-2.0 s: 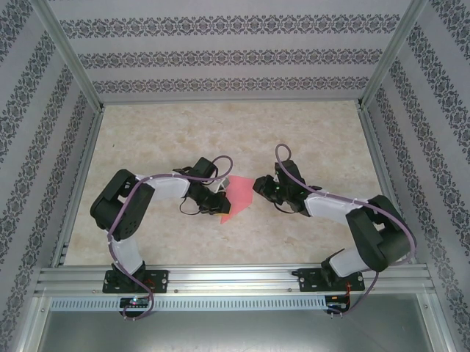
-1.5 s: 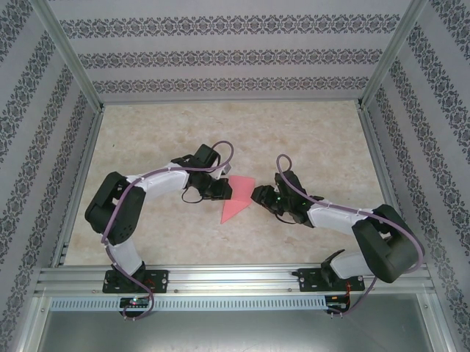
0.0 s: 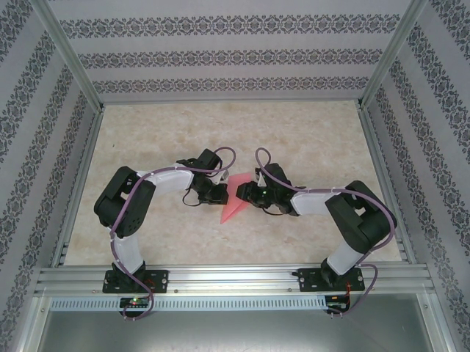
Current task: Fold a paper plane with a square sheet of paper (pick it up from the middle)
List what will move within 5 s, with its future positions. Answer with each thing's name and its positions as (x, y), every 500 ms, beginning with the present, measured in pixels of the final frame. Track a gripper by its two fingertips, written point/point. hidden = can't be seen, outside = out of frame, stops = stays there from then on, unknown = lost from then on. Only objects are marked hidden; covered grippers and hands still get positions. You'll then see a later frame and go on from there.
robot's left gripper: (224, 204)/(226, 204) (222, 205)/(225, 205) (220, 214)/(228, 217) (222, 217)/(231, 222) (223, 213)/(230, 218) (222, 214)/(230, 219) (224, 215)/(228, 218) (224, 214)/(226, 216) (221, 212)/(227, 216) (223, 213)/(225, 215) (223, 214)/(224, 214)

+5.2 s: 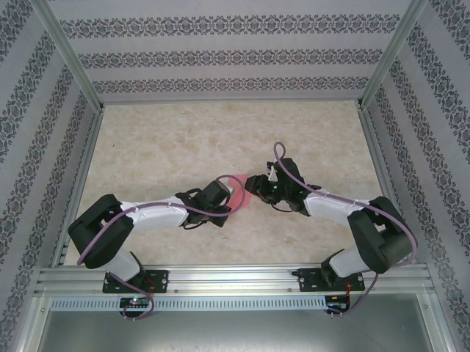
robot's right gripper: (243, 187)/(250, 192) (236, 193)/(239, 194) (227, 190)/(230, 191) (228, 191)/(230, 193) (228, 190)/(230, 192) (228, 190)/(230, 192) (228, 190)/(230, 192) (227, 189)/(230, 191) (227, 189)/(230, 191) (227, 189)/(230, 191) (227, 185)/(230, 187)

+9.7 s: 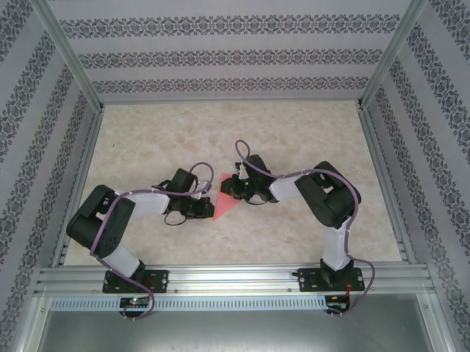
robot's left gripper: (214, 215)/(214, 215) (211, 217)/(212, 217) (217, 203)/(219, 203) (221, 209)/(223, 209) (220, 212)/(222, 212) (217, 217)/(219, 217) (214, 221)/(216, 221) (205, 228)/(207, 228) (218, 210)/(221, 209) stops
robot's right gripper: (220, 191)/(223, 192) (220, 191)/(223, 192) (221, 191)/(223, 192) (221, 191)/(223, 192) (221, 191)/(223, 192) (221, 191)/(223, 192) (220, 192)/(223, 193) (220, 192)/(223, 193) (220, 192)/(222, 193) (220, 192)/(222, 193) (228, 181)/(231, 182)

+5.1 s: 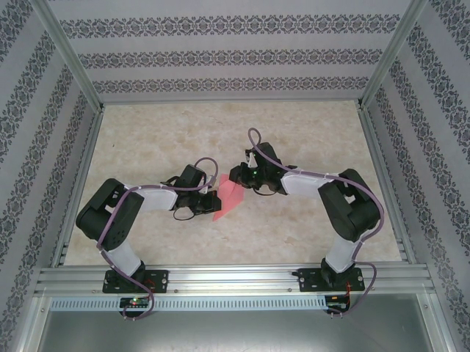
robot's right gripper: (228, 179)/(231, 180) (219, 195)/(220, 196) (222, 194)/(223, 194) (228, 183)/(230, 184) (229, 180)/(231, 181) (235, 172)/(237, 174) (243, 162)/(246, 164) (226, 178)/(228, 180) (225, 184)/(227, 185) stops

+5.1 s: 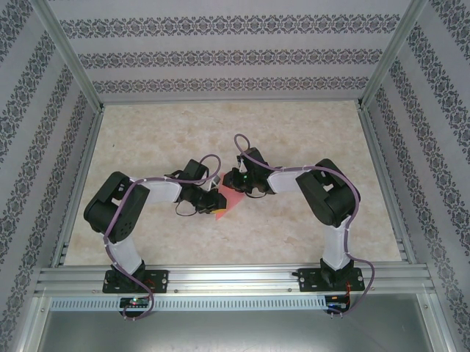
robot's left gripper: (224, 210)/(227, 209) (222, 207)/(223, 206) (222, 210)/(222, 210) (221, 210)/(222, 210) (221, 210)/(222, 210) (222, 210)/(222, 210) (222, 209)/(223, 209) (226, 203)/(227, 203) (223, 212)/(224, 212) (218, 221)/(219, 220) (209, 210)/(212, 209)
robot's right gripper: (223, 184)/(226, 185) (224, 183)/(227, 184) (224, 188)/(227, 189) (230, 180)/(232, 181) (240, 169)/(243, 170) (225, 173)/(227, 174) (226, 187)/(227, 188) stops

